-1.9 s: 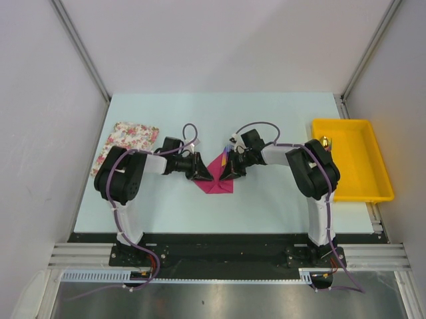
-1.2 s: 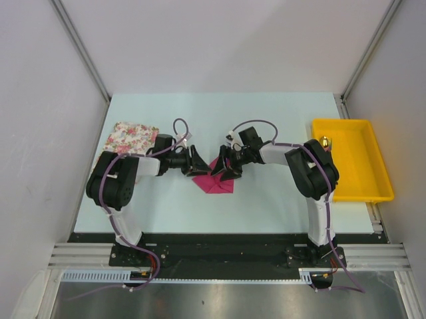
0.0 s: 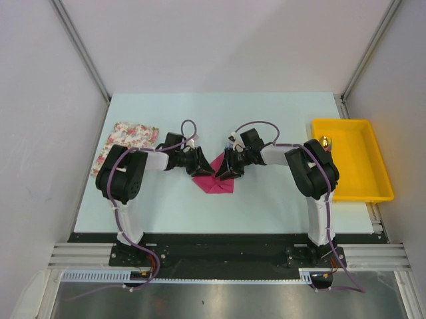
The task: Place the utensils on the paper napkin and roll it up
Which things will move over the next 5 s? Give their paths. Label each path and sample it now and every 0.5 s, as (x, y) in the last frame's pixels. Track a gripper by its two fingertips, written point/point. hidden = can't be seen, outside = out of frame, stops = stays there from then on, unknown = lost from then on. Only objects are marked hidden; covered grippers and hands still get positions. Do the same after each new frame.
robot's left gripper: (211, 174)/(215, 172) (211, 174)/(216, 172) (215, 175)/(215, 175) (213, 176)/(213, 176) (213, 176)/(213, 176) (213, 176)/(213, 176) (216, 166)/(218, 165) (223, 181)/(223, 181) stops
robot's right gripper: (216, 177)/(220, 179) (216, 177)/(220, 179) (217, 177)/(220, 179) (224, 165)/(226, 167) (222, 170)/(222, 170) (221, 176)/(221, 176) (221, 176)/(221, 176) (221, 176)/(221, 176) (222, 165)/(223, 166) (220, 167)/(221, 167) (221, 174)/(221, 174)

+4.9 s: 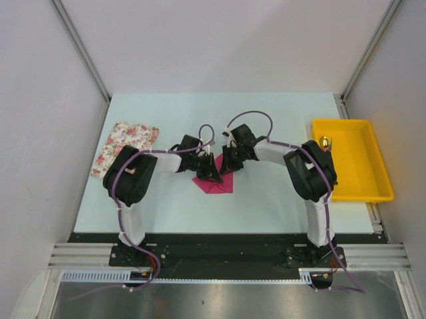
robot's right gripper: (221, 174)/(221, 174) (222, 167)/(224, 167) (223, 148)/(223, 148) (221, 162)/(221, 162) (222, 161)/(222, 161) (219, 160)/(220, 160) (222, 171)/(223, 171) stops

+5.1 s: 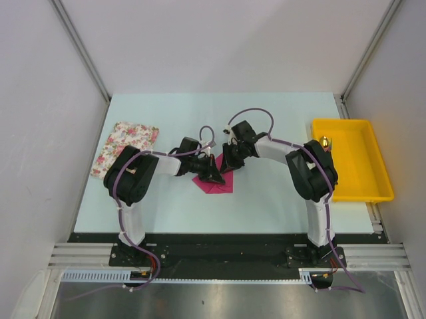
robot's left gripper: (224, 182)/(224, 182) (223, 182)/(223, 182) (222, 180)/(222, 180) (197, 177)/(205, 174) (204, 180)/(211, 178) (211, 178)/(215, 177) (208, 182)/(208, 182) (224, 178)/(224, 178) (223, 182)/(223, 182) stops
robot's right gripper: (221, 172)/(222, 172) (221, 174)/(223, 174) (222, 174)/(222, 174) (222, 174)/(222, 174) (222, 174)/(222, 174) (222, 174)/(222, 174) (222, 174)/(222, 174) (222, 174)/(222, 174) (222, 173)/(222, 173) (226, 160)/(227, 160) (226, 168)/(226, 168)

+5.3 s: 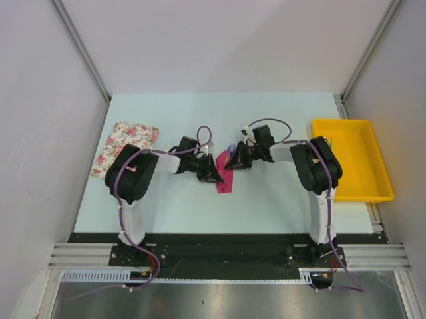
robot's left gripper: (223, 182)/(223, 182) (230, 180)/(230, 180) (236, 182)/(236, 182) (234, 183)/(234, 183) (234, 183)/(234, 183) (234, 183)/(234, 183) (233, 179)/(235, 179) (227, 177)/(228, 177) (231, 187)/(231, 187) stops
robot's right gripper: (225, 169)/(225, 169) (224, 170)/(224, 170) (223, 170)/(223, 170) (225, 167)/(226, 168) (228, 155)/(234, 159) (228, 164)/(231, 165) (231, 168)/(231, 168) (231, 168)/(231, 168) (230, 167)/(232, 168) (233, 168)/(240, 170) (243, 182)/(243, 182)

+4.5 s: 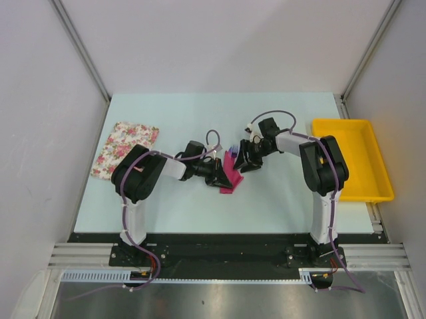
pink paper napkin: (230, 173) (231, 174) (231, 174) (231, 174) (231, 174) (231, 175) (232, 175) (232, 175) (230, 173) (229, 166) (227, 157)
iridescent fork: (230, 167) (230, 167) (230, 167) (230, 167) (230, 167) (230, 167) (230, 167) (230, 167) (229, 166) (225, 159) (222, 148)
iridescent knife: (228, 168) (228, 168) (228, 168) (228, 168) (228, 168) (228, 168) (228, 168) (228, 168) (228, 166) (226, 159) (223, 148)
robot's left gripper: (231, 186)/(232, 186) (230, 185)/(231, 185) (230, 185)/(230, 185) (230, 185)/(230, 185) (230, 183)/(232, 182) (233, 190)/(233, 190) (232, 190)/(232, 190) (232, 190)/(232, 190) (229, 185)/(231, 183) (199, 143)/(210, 144) (184, 135)/(198, 141)
robot's right gripper: (234, 169)/(240, 172) (243, 182)/(243, 182) (243, 174)/(245, 175) (228, 169)/(229, 169) (230, 177)/(231, 177) (231, 177)/(232, 177) (232, 162)/(240, 165) (231, 166)/(234, 167) (232, 166)/(232, 166) (227, 157)/(227, 157) (225, 148)/(225, 148)

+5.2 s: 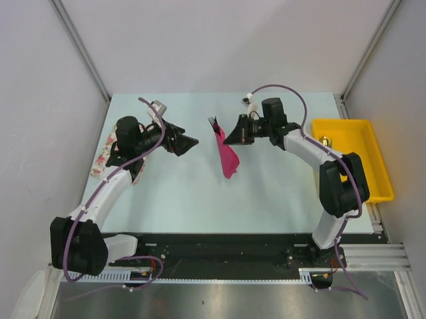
pink paper napkin: (227, 154) (226, 147) (223, 156) (219, 165) (220, 167) (215, 157) (215, 156) (216, 155) (216, 151) (215, 131) (214, 120)
iridescent fork: (222, 145) (218, 136) (214, 146) (210, 155) (210, 158) (205, 148) (207, 147) (210, 146) (211, 142) (206, 122) (202, 111)
iridescent knife: (222, 145) (220, 136) (216, 146) (211, 155) (212, 158) (207, 148) (209, 147) (212, 146) (213, 142) (208, 122) (204, 110)
robot's left gripper: (185, 131)/(197, 140) (200, 134)/(205, 148) (216, 143)/(216, 159) (219, 154)/(217, 162) (218, 159)/(218, 159) (214, 148)/(214, 148) (219, 153)/(219, 153) (224, 154)/(224, 154) (223, 146)/(223, 146) (212, 117)/(212, 117) (210, 110)/(210, 110)
robot's right gripper: (224, 143)/(224, 143) (222, 135)/(222, 135) (216, 146)/(216, 146) (213, 153)/(213, 153) (214, 155)/(217, 143) (232, 166)/(237, 151) (236, 158)/(236, 158) (219, 163)/(219, 163) (220, 156)/(221, 152) (238, 138)/(243, 134) (230, 135)/(232, 134)

